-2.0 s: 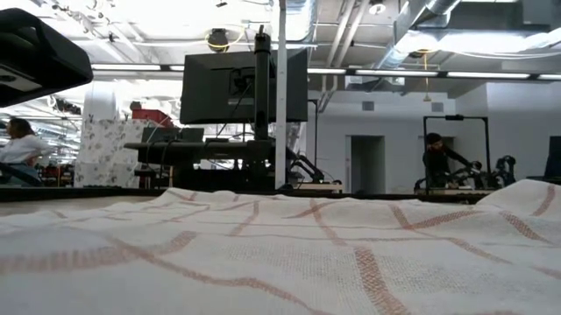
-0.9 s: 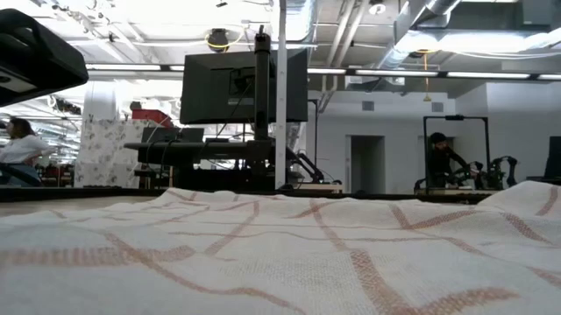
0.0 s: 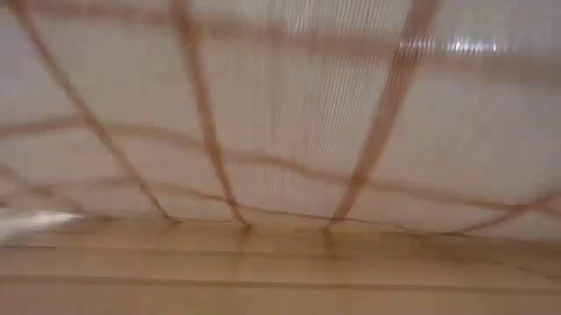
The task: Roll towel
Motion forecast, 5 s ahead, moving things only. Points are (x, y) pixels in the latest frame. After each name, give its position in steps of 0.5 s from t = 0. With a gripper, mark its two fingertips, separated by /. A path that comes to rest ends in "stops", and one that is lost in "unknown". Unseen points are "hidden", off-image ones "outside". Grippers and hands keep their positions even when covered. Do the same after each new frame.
white towel with red checks: (280, 118) (283, 126) (286, 134) (289, 142) (299, 175) (305, 201) (300, 207) (288, 214) (280, 219) stops
robot's left gripper: outside outside outside (187, 3)/(187, 3) (217, 90)/(217, 90) (209, 140)/(209, 140) (216, 148)/(216, 148) (213, 155)/(213, 154) (213, 139)/(215, 137) (184, 130)/(188, 122) (167, 175)/(172, 168)
robot's right gripper: outside outside outside outside (448, 99)/(448, 99) (431, 126)/(431, 126) (426, 142)/(426, 142) (422, 154)/(422, 155) (415, 129)/(420, 141) (430, 98)/(438, 119) (433, 161)/(451, 183)

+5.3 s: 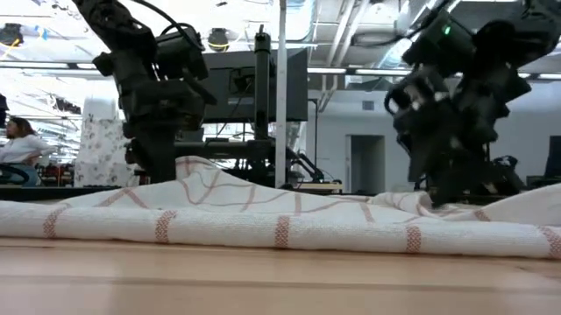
robot's left gripper: (169, 188)/(173, 181) (181, 184)/(184, 177) (162, 188)/(168, 182) (164, 199)/(172, 191) (149, 212)/(154, 210) (117, 203)/(118, 203) (129, 201)/(129, 201) stops
robot's right gripper: (411, 181)/(432, 204) (391, 191)/(404, 204) (388, 187)/(404, 205) (386, 184)/(405, 207) (386, 184)/(405, 207) (383, 173)/(400, 196) (329, 139)/(333, 154) (374, 210)/(370, 210) (389, 145)/(386, 149) (384, 208)/(380, 208) (402, 143)/(401, 144)

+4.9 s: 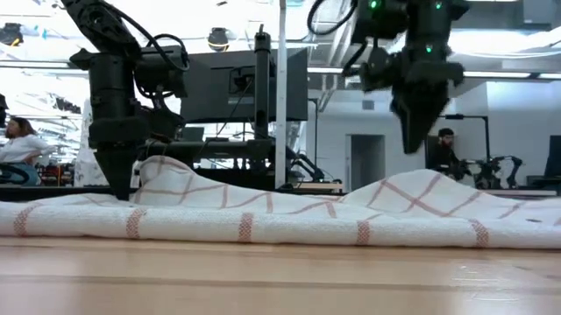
robot's left gripper: (125, 201)/(125, 202) (125, 201)/(125, 202) (125, 201)/(126, 201) (120, 202)/(121, 202) (120, 202)/(120, 202) (128, 186)/(128, 186) (129, 148)/(132, 146) (145, 192)/(149, 192) (131, 200)/(135, 203) (144, 181)/(147, 183) (149, 143)/(150, 134)
robot's right gripper: (411, 152)/(408, 154) (387, 180)/(390, 183) (392, 208)/(391, 208) (411, 189)/(411, 189) (405, 183)/(405, 183) (404, 147)/(407, 154) (360, 130)/(363, 147) (393, 155)/(392, 170) (490, 222)/(467, 226) (504, 205)/(477, 213) (408, 153)/(405, 165)

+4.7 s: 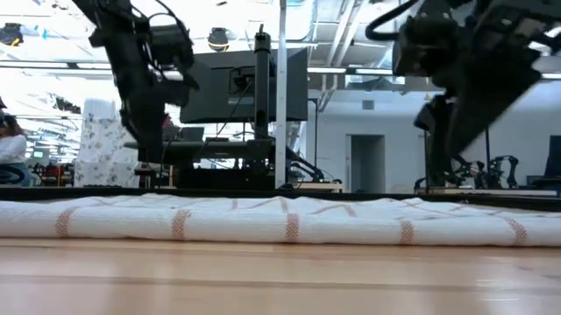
white towel with red checks: (288, 220) (288, 220) (288, 220) (282, 220) (276, 220) (276, 220) (276, 221) (276, 221) (287, 220) (294, 220) (292, 219)
robot's left gripper: (157, 159)/(160, 159) (110, 151)/(104, 138) (38, 200)/(28, 191) outside outside (52, 186)/(57, 178) (89, 188)/(100, 183) (101, 219)/(100, 222) (171, 197)/(172, 201) (171, 129)/(178, 123) (101, 211)/(117, 207)
robot's right gripper: (448, 152)/(432, 167) (407, 187)/(405, 191) (399, 206)/(393, 206) (414, 222)/(406, 219) (394, 190)/(389, 191) (418, 162)/(412, 168) (506, 188)/(483, 197) outside/(547, 249) (547, 112)/(546, 179) (410, 111)/(415, 136) (418, 205)/(421, 206)

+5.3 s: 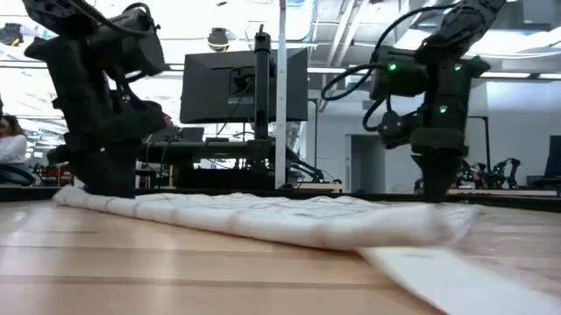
white towel with red checks: (289, 219) (245, 233) (237, 236) (248, 234) (263, 233) stops
robot's left gripper: (110, 209)/(124, 208) (133, 203)/(141, 205) (176, 157)/(178, 151) (121, 199)/(129, 198) (148, 203)/(154, 204) (201, 75)/(205, 60) outside (75, 36)/(18, 17) outside outside (25, 221)/outside
robot's right gripper: (435, 215)/(437, 214) (510, 218)/(503, 225) (442, 158)/(441, 173) (410, 226)/(414, 227) (419, 218)/(424, 229) (415, 63)/(404, 98) outside/(399, 19) outside/(448, 31) outside outside/(524, 210) outside/(511, 209)

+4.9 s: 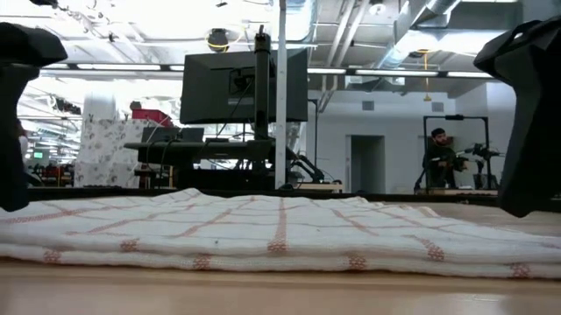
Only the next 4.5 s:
white towel with red checks: (265, 234) (265, 234) (263, 234) (259, 231) (267, 166) (281, 170) (295, 174) (280, 225) (276, 237) (290, 235)
robot's left gripper: (25, 219)/outside (11, 232)/outside (16, 231)/outside outside outside outside outside outside outside outside
robot's right gripper: outside/(511, 209) outside/(506, 234) (523, 294)/(464, 245) (559, 310)/(554, 306) outside outside outside outside (555, 240)/(554, 248) (496, 152)/(493, 194)

